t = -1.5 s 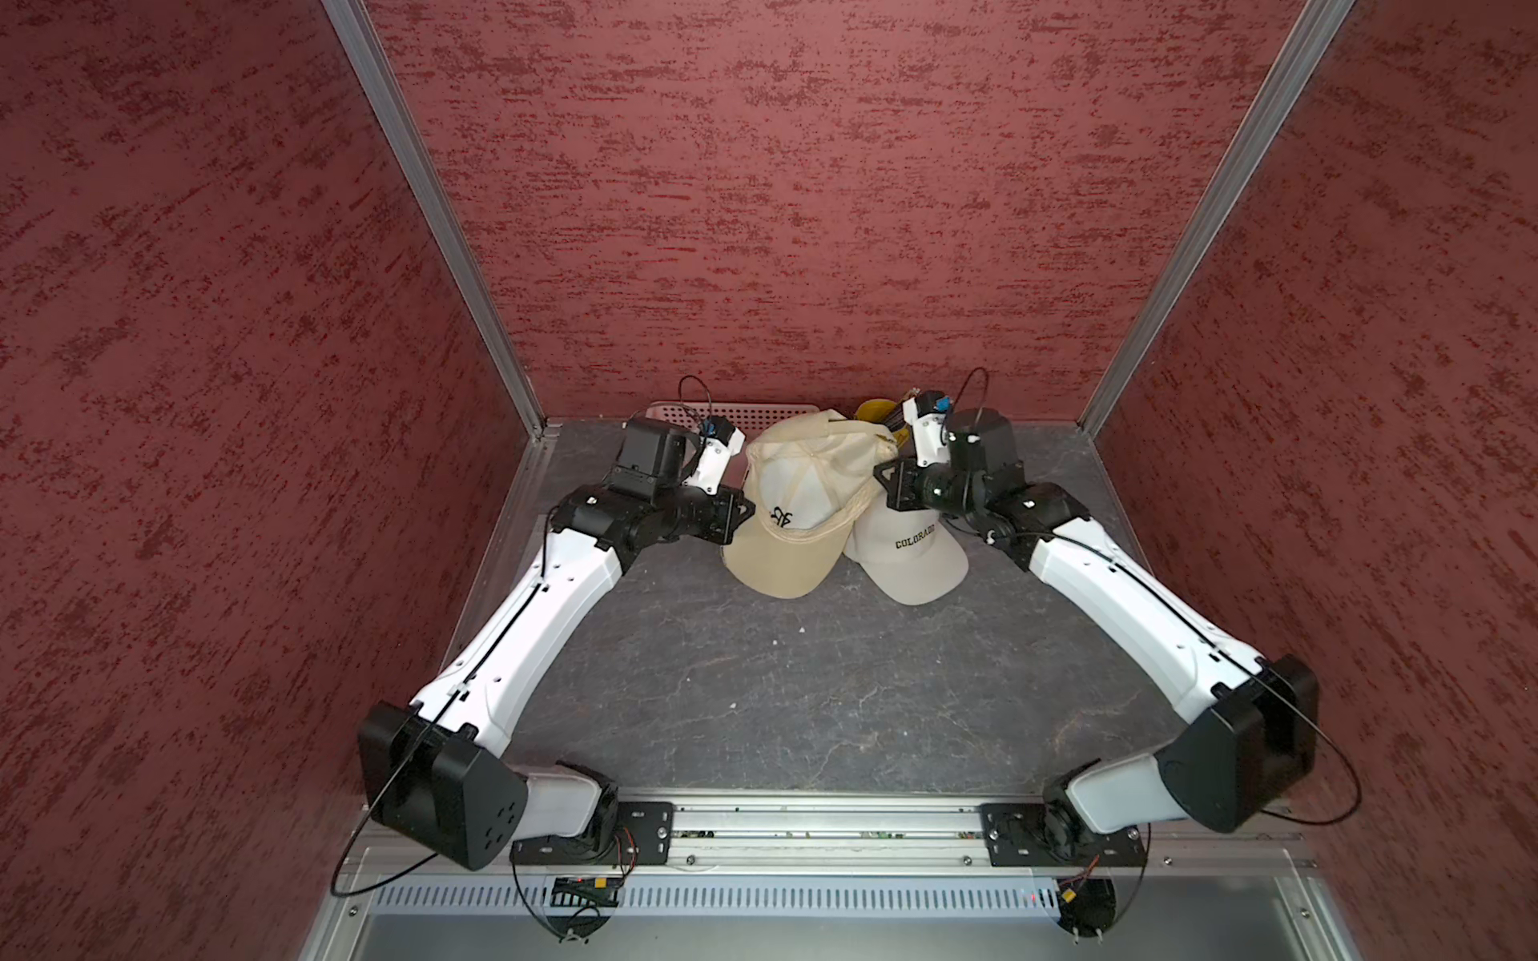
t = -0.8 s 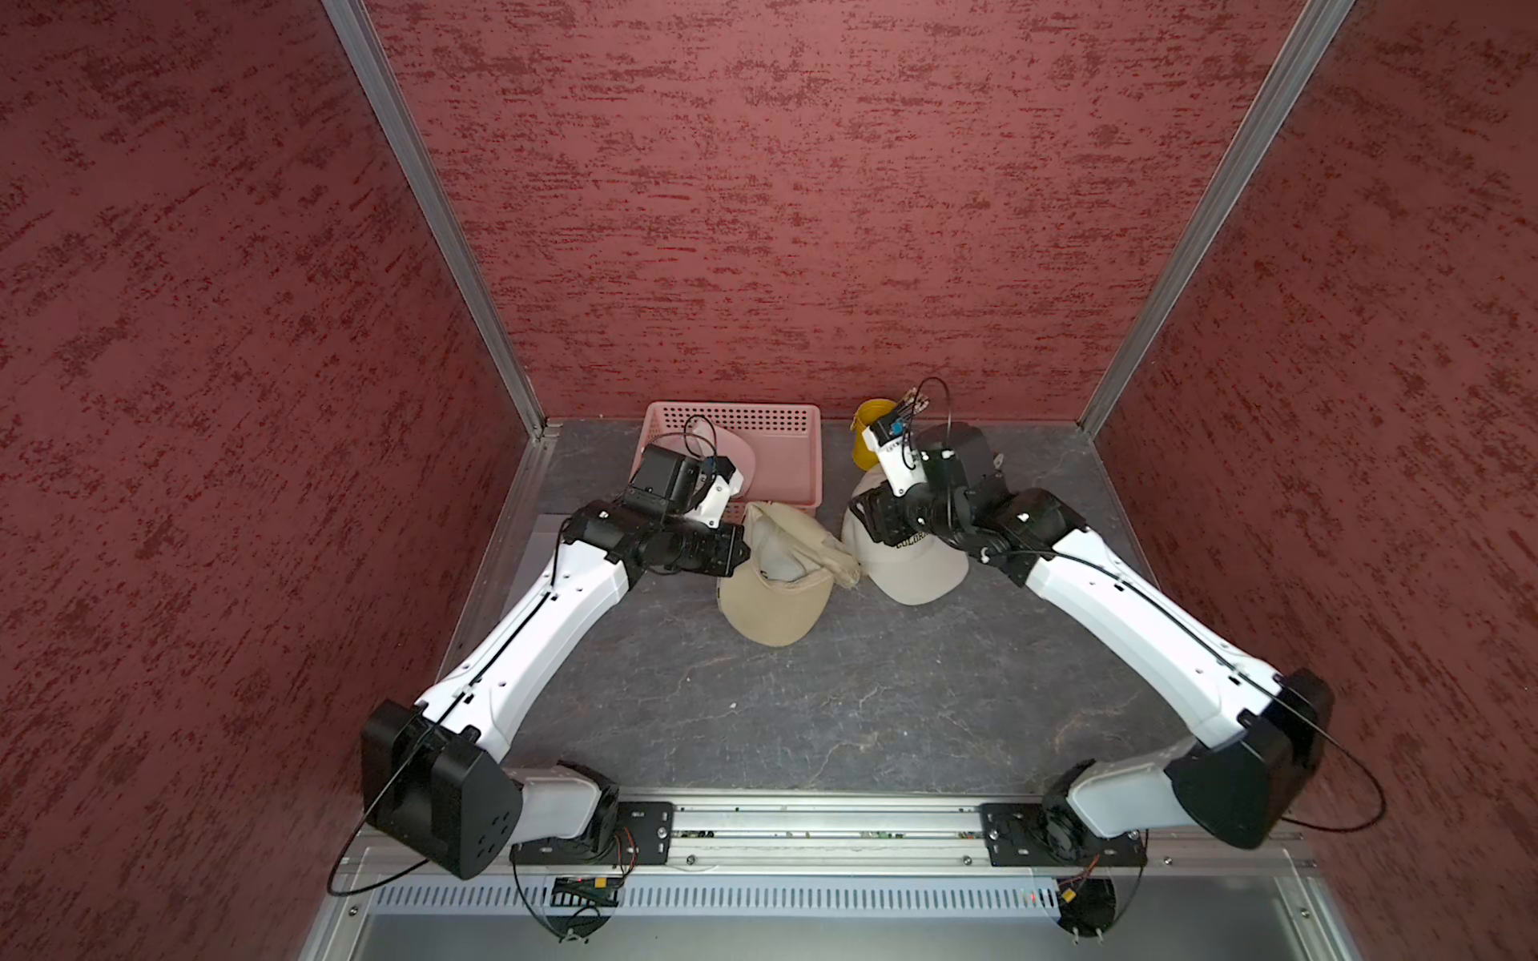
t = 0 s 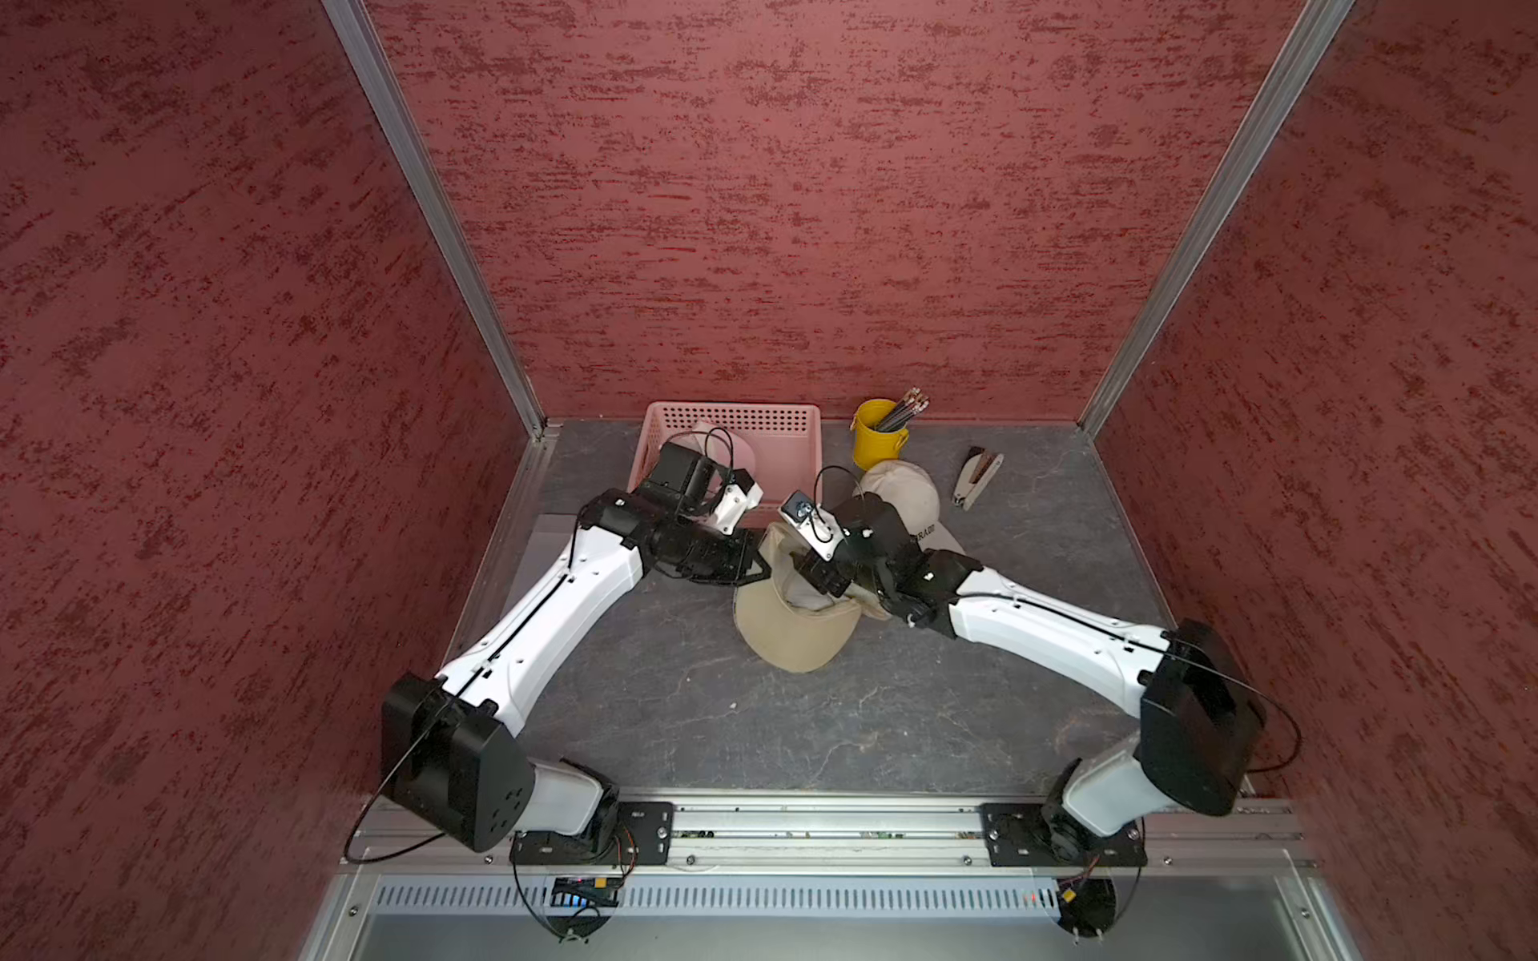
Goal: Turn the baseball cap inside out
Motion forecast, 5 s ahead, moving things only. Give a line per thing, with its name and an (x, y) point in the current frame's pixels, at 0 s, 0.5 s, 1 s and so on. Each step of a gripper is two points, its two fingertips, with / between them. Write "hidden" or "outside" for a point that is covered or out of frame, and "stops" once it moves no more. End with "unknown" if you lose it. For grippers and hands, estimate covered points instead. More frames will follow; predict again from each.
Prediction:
tan baseball cap: (805, 601) (804, 584) (803, 567) (798, 547) (798, 507) (806, 477) (807, 480) (806, 479) (799, 486) (795, 527) (796, 542)
robot's left gripper: (767, 574)/(769, 574) (762, 573)/(764, 573) (751, 562)/(768, 562) (724, 555)/(770, 566) (712, 490)/(761, 516) (719, 459)/(762, 490) (733, 484)/(775, 516) (767, 512)/(772, 516) (758, 507)/(760, 508) (751, 565)/(753, 565) (753, 581)/(755, 580)
robot's right gripper: (793, 555)/(821, 521) (810, 526)/(811, 524) (799, 508)/(801, 507) (794, 491)/(796, 490) (808, 447)/(809, 446) (818, 406)/(819, 406) (811, 412)/(812, 412) (806, 410)/(808, 410) (818, 418)/(825, 416) (816, 479)/(838, 469) (830, 454)/(861, 436)

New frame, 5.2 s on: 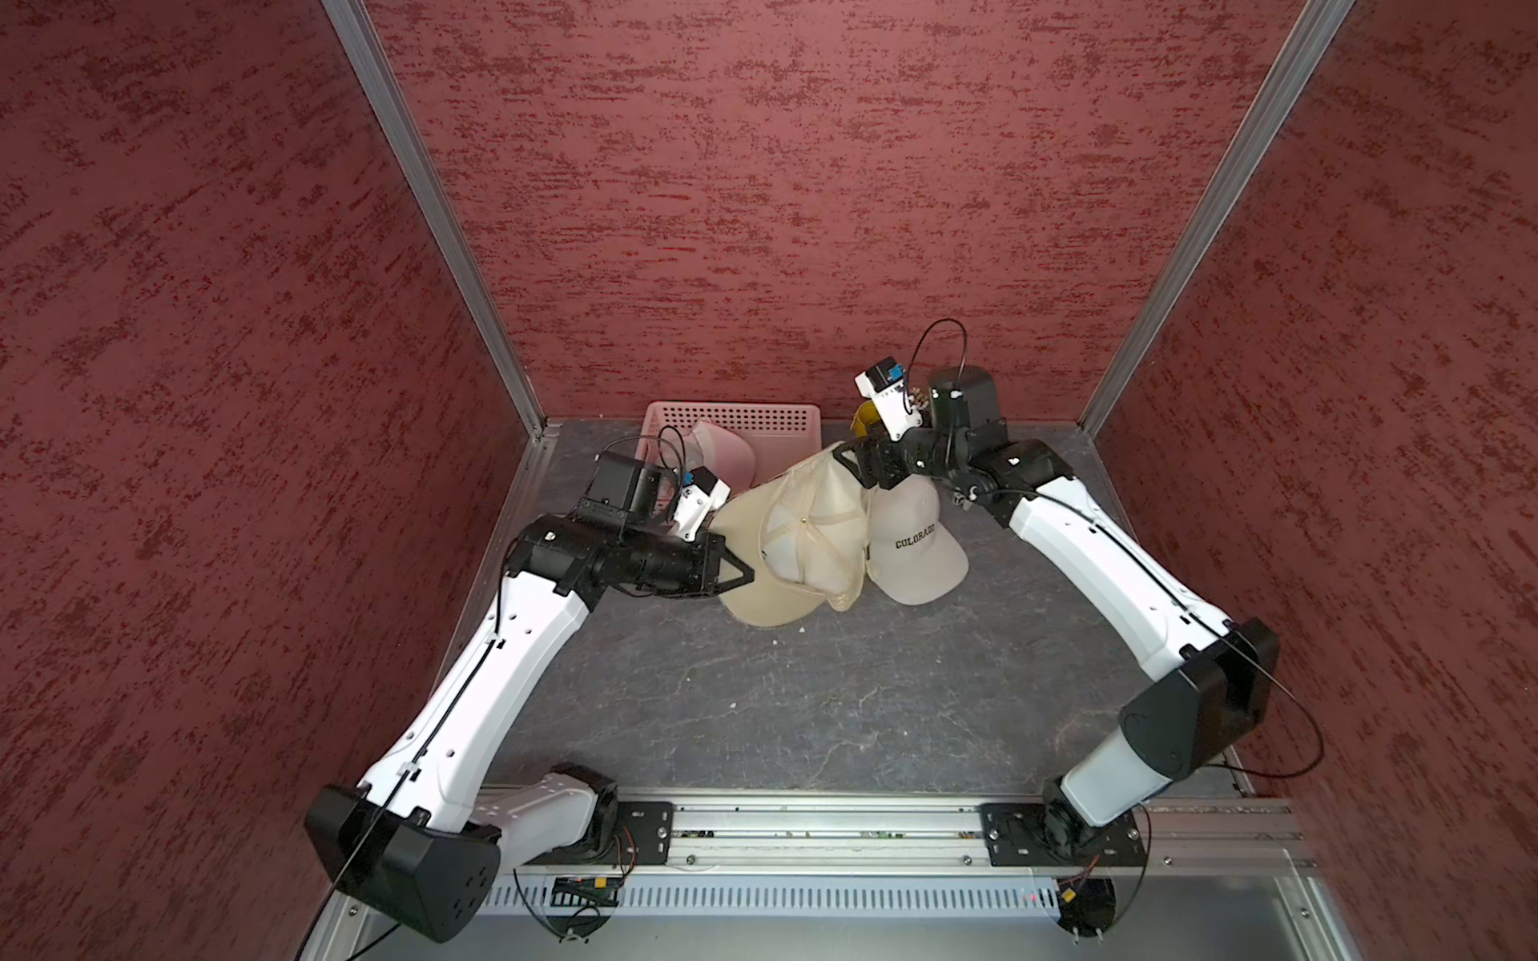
tan baseball cap: (793, 541) (793, 544) (776, 542) (767, 535) (767, 534) (769, 532) (767, 524) stops
robot's left gripper: (749, 577)/(751, 577) (749, 572)/(752, 572) (731, 573)/(733, 572) (728, 565)/(731, 564) (731, 558)/(734, 558) (736, 562)/(739, 561) (736, 561)/(739, 560) (731, 556)/(734, 555) (730, 556)/(733, 555) (729, 545)/(732, 544) (742, 552)/(744, 551)
robot's right gripper: (837, 450)/(870, 430) (837, 468)/(871, 446) (838, 478)/(882, 450) (813, 510)/(849, 474) (754, 531)/(766, 519) (749, 504)/(750, 504) (777, 451)/(777, 451) (795, 477)/(795, 477) (812, 453)/(812, 452) (754, 472)/(754, 472) (749, 465)/(749, 465)

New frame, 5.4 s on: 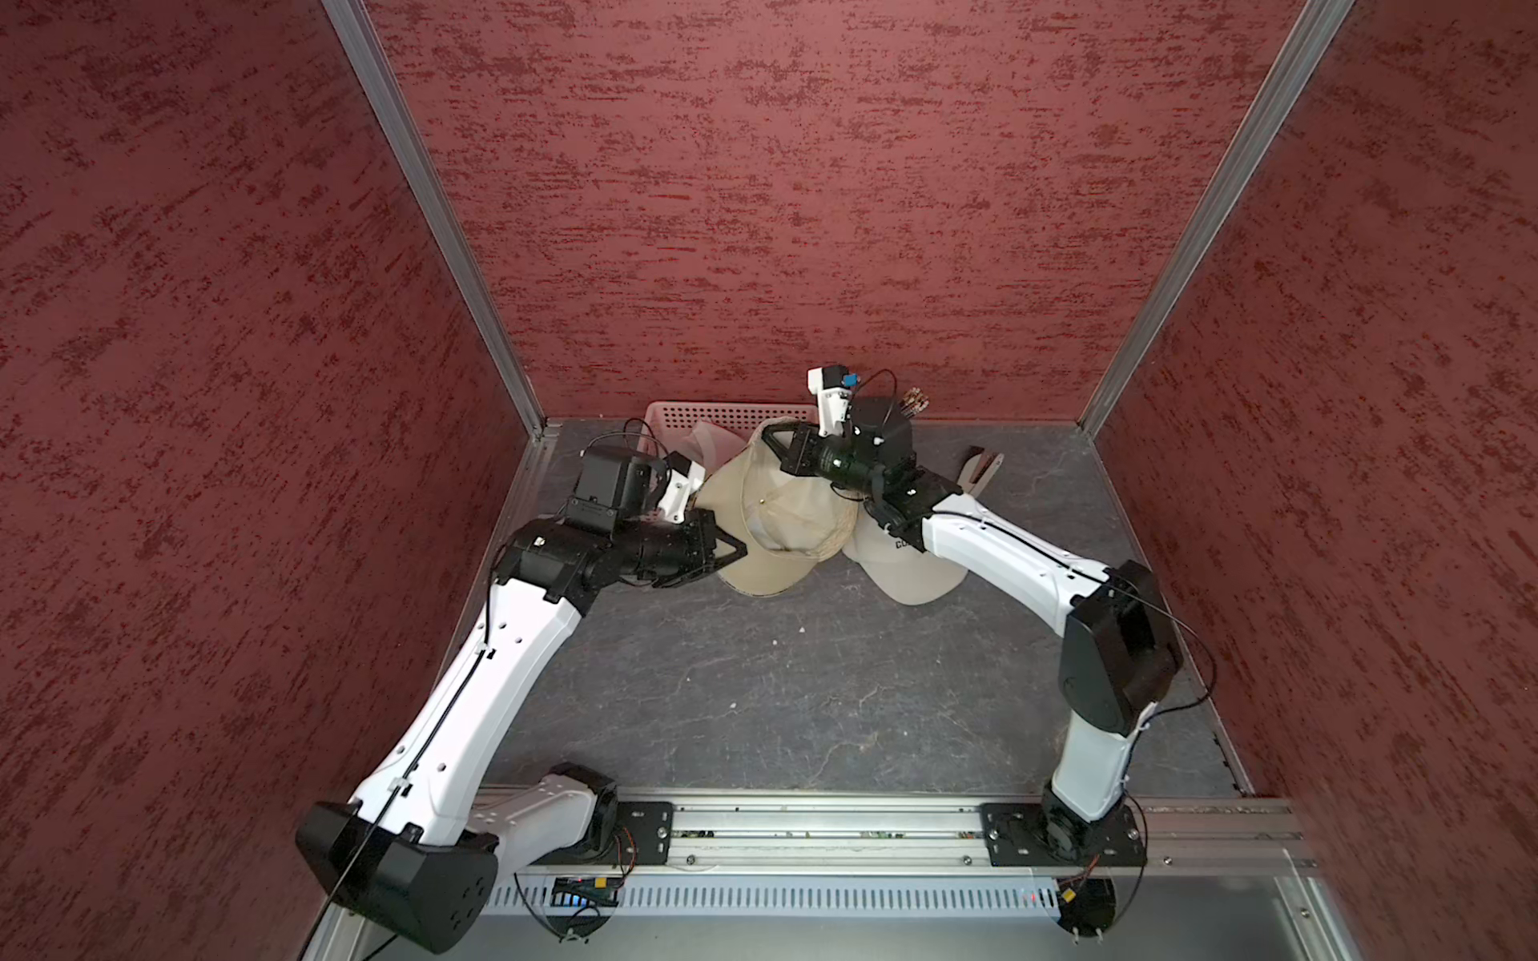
tan baseball cap: (774, 509) (772, 520) (783, 532) (785, 541) (779, 541) (785, 545) (782, 545) (777, 565) (772, 567) (779, 564) (786, 558)
robot's left gripper: (742, 552)/(744, 550) (732, 548)/(734, 547) (751, 560)/(753, 559) (750, 568)/(752, 567) (737, 569)/(739, 568) (749, 571)/(751, 570) (743, 571)/(745, 570) (740, 591)/(743, 591) (731, 591)/(734, 591) (736, 582)/(739, 582) (750, 588)/(753, 587)
robot's right gripper: (766, 428)/(767, 428) (757, 474)/(757, 473) (779, 536)/(779, 536) (792, 596)/(792, 595) (823, 559)/(824, 558) (803, 575)/(803, 575) (796, 606)/(796, 605) (802, 551)/(805, 545) (794, 526)/(796, 524) (769, 517)/(772, 516) (771, 493)/(773, 493)

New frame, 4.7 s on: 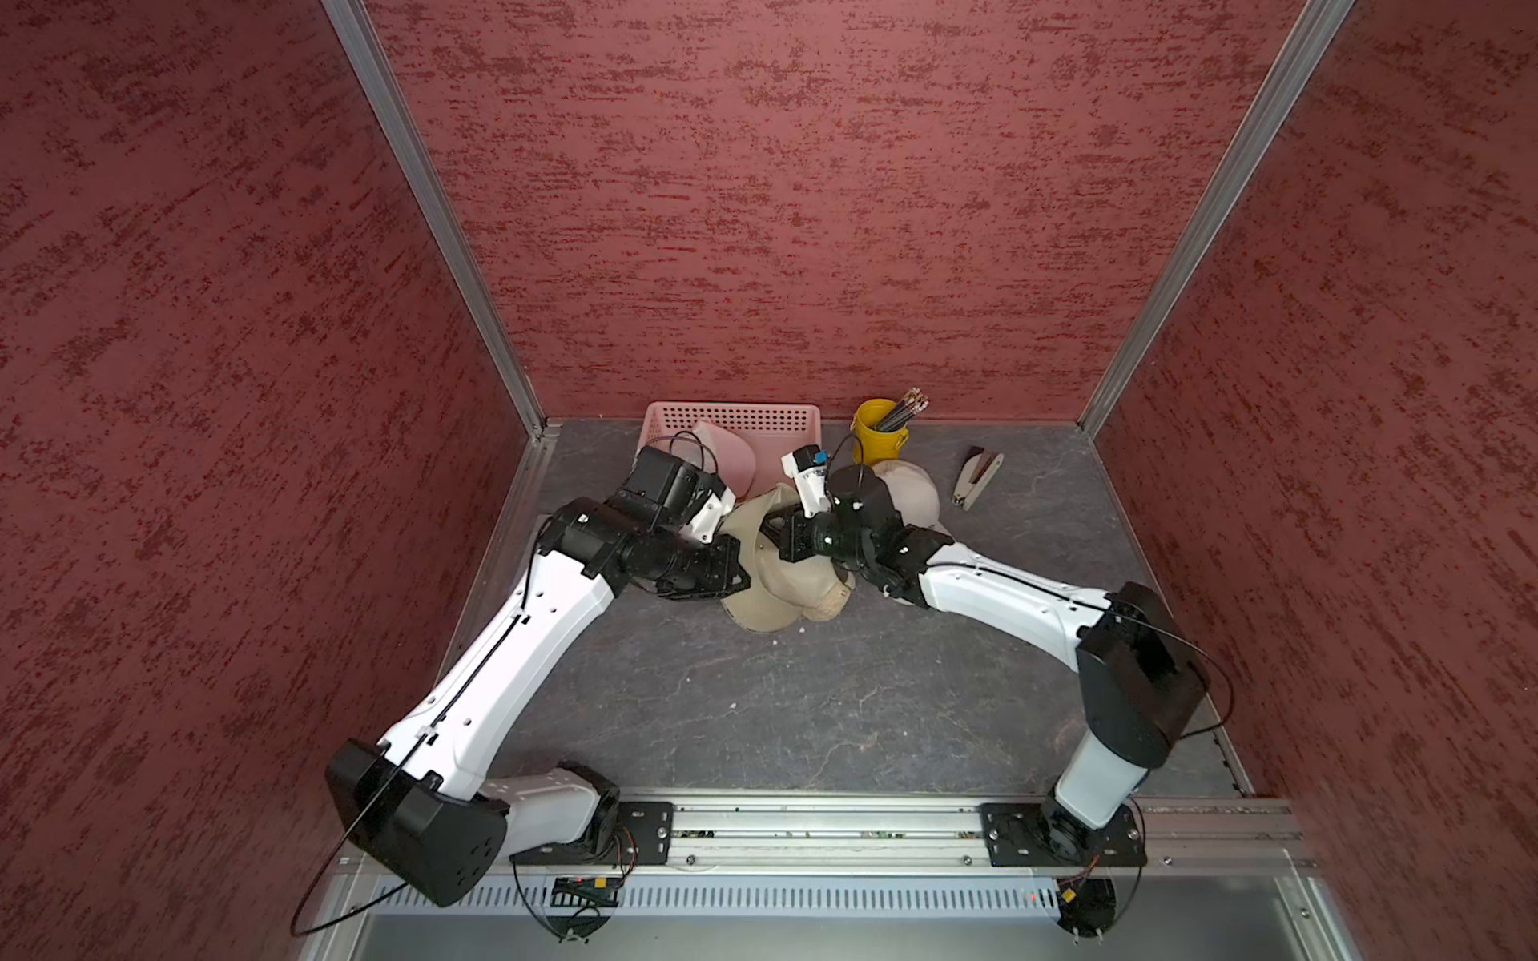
tan baseball cap: (783, 562) (787, 555) (779, 544) (746, 536) (734, 535) (737, 538) (729, 538) (711, 538) (693, 538) (710, 550) (743, 563)
robot's left gripper: (746, 584)/(748, 584) (751, 587)/(754, 587) (744, 582)/(747, 581) (714, 561)/(717, 560) (715, 566)/(717, 564) (722, 568)/(724, 566) (713, 577)/(724, 568) (624, 511)/(665, 465) (584, 508)/(637, 469) (592, 500)/(646, 465) (597, 500)/(652, 466)
robot's right gripper: (759, 520)/(762, 519) (785, 483)/(786, 484) (829, 477)/(830, 477) (756, 515)/(770, 511) (732, 576)/(745, 547) (724, 605)/(742, 566) (732, 597)/(734, 592) (727, 567)/(729, 565) (740, 523)/(742, 523) (757, 544)/(758, 545) (784, 539)/(790, 543)

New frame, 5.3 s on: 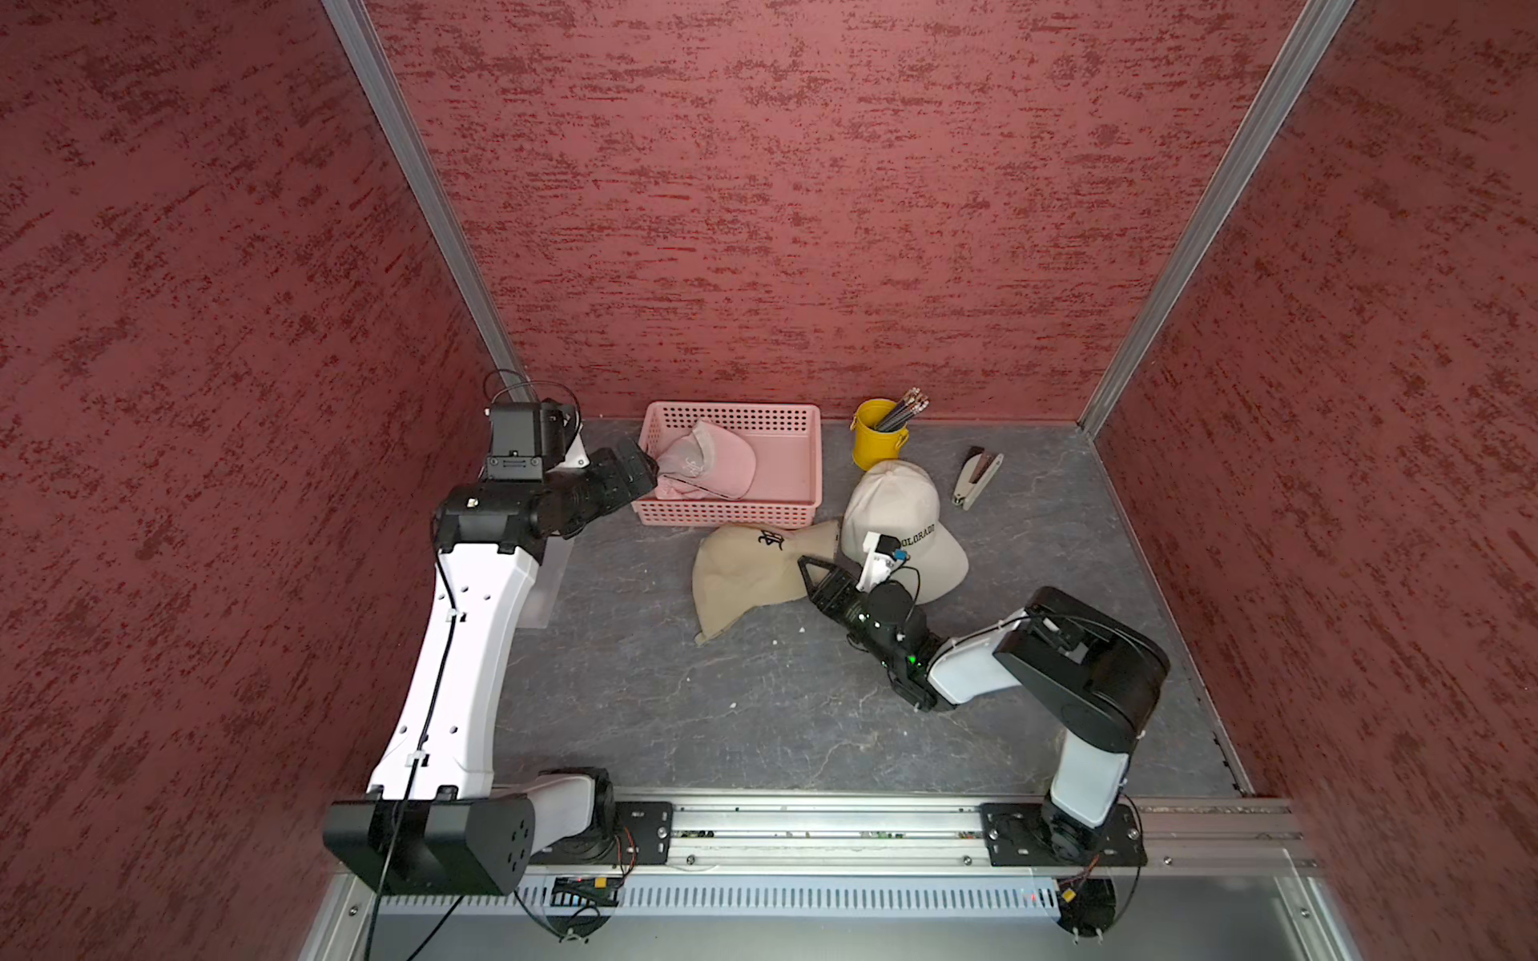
tan baseball cap: (757, 572) (763, 581) (769, 591) (760, 589) (751, 587) (734, 582) (710, 565) (716, 566) (751, 580) stops
robot's left gripper: (600, 499)/(656, 466) (600, 471)/(665, 451) (571, 448)/(648, 444) (568, 452)/(645, 450) (568, 454)/(644, 452) (568, 454)/(644, 452) (568, 455)/(644, 452) (565, 458)/(641, 454) (566, 456)/(642, 451) (566, 454)/(642, 451) (607, 419)/(664, 423)
robot's right gripper: (803, 559)/(814, 567) (821, 602)/(841, 615) (846, 613)/(871, 622) (842, 606)/(861, 615) (822, 590)/(833, 596) (811, 580)/(811, 580) (791, 548)/(791, 548) (794, 553)/(794, 553) (832, 582)/(832, 583) (853, 588)/(859, 599) (868, 509)/(888, 514)

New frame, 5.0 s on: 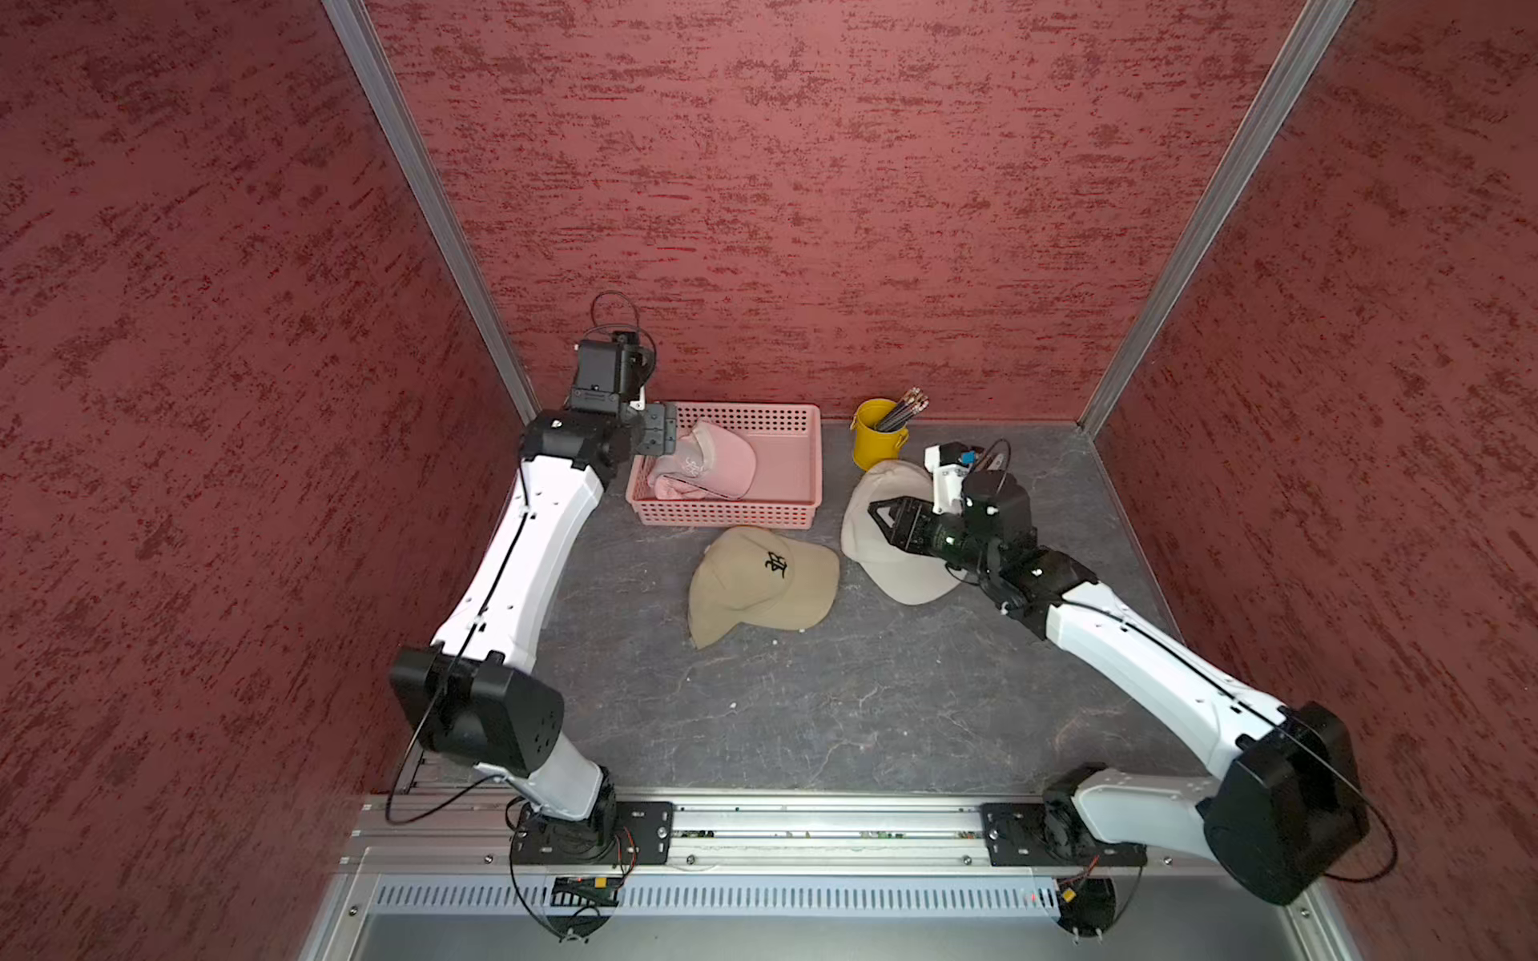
pink baseball cap: (707, 461) (707, 461) (707, 461) (707, 461) (707, 461) (707, 461) (707, 461) (702, 447) (714, 372) (790, 440) (851, 495)
robot's left gripper: (607, 419)/(664, 423) (653, 459)/(691, 485) (666, 463)/(694, 493) (677, 457)/(700, 485) (674, 468)/(695, 496) (670, 465)/(687, 495) (697, 475)/(699, 479) (700, 446)/(702, 449) (699, 392)/(703, 394) (777, 496)/(780, 499) (820, 523)/(823, 526)
robot's right gripper: (868, 509)/(888, 514) (858, 513)/(882, 513) (843, 509)/(866, 509) (839, 514)/(861, 514) (836, 515)/(857, 516) (833, 510)/(854, 511) (831, 509)/(851, 510) (831, 508)/(851, 509) (841, 505)/(862, 504) (850, 476)/(872, 473) (861, 455)/(882, 461)

